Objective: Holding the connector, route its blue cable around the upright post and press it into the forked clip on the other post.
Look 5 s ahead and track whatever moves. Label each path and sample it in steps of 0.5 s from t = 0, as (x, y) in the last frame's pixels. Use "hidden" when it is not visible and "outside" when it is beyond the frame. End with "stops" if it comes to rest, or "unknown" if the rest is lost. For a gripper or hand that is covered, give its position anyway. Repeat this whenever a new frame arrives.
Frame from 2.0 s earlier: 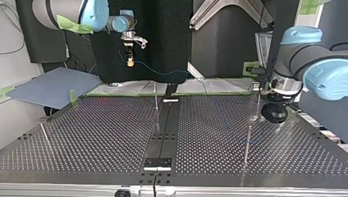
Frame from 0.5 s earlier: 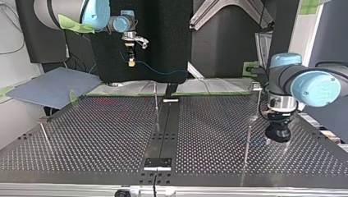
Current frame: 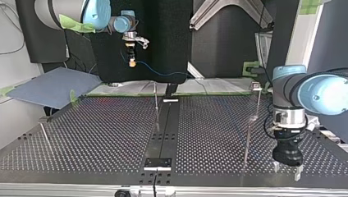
robot's left gripper: (289, 174) (278, 168) (275, 163) (271, 155) (264, 149) (261, 144) (265, 143) (266, 143) (264, 142) (263, 138) (263, 135)

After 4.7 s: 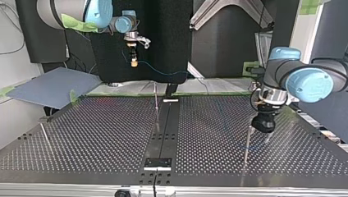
robot's left gripper: (261, 136) (264, 130) (284, 134) (294, 141) (259, 125) (255, 113) (261, 108) (273, 106) (277, 111) (262, 104) (249, 94)

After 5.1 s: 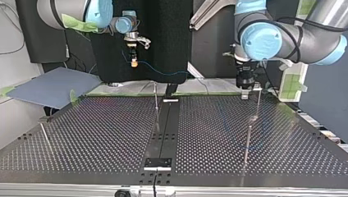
robot's left gripper: (245, 92) (223, 93) (222, 106) (222, 112) (229, 128) (234, 137) (233, 140) (233, 146) (236, 146) (235, 140) (232, 134)

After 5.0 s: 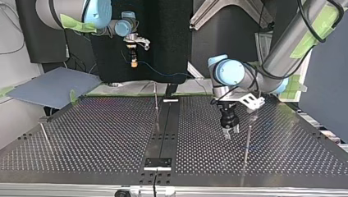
robot's left gripper: (232, 134) (228, 125) (226, 119) (226, 113) (222, 111) (218, 107) (213, 104) (209, 100) (203, 94) (203, 92) (205, 86)

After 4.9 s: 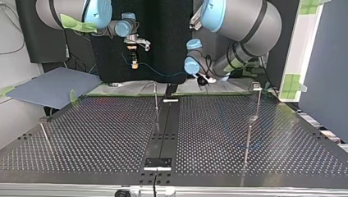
robot's left gripper: (205, 87) (204, 82) (199, 81) (196, 78) (188, 78) (178, 78) stops
robot's right gripper: (135, 65) (135, 65) (135, 65) (135, 65) (135, 65) (136, 66) (137, 66) (140, 68) (143, 67) (142, 68) (141, 71)

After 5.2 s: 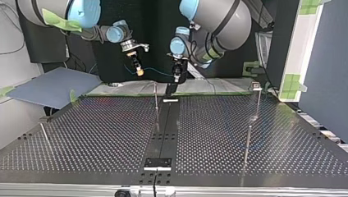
thin blue cable: (219, 101) (218, 100) (218, 100) (218, 100) (218, 100) (218, 100) (217, 99) (216, 98) (214, 97) (213, 97) (209, 97)
robot's left gripper: (176, 78) (174, 79) (176, 80) (174, 79) (174, 81) (174, 81) (171, 81) (169, 78) (168, 78) (169, 79) (167, 82)
robot's right gripper: (140, 72) (139, 70) (137, 72) (136, 73) (136, 73) (137, 73) (135, 73) (131, 74) (128, 77) (125, 78) (120, 79)

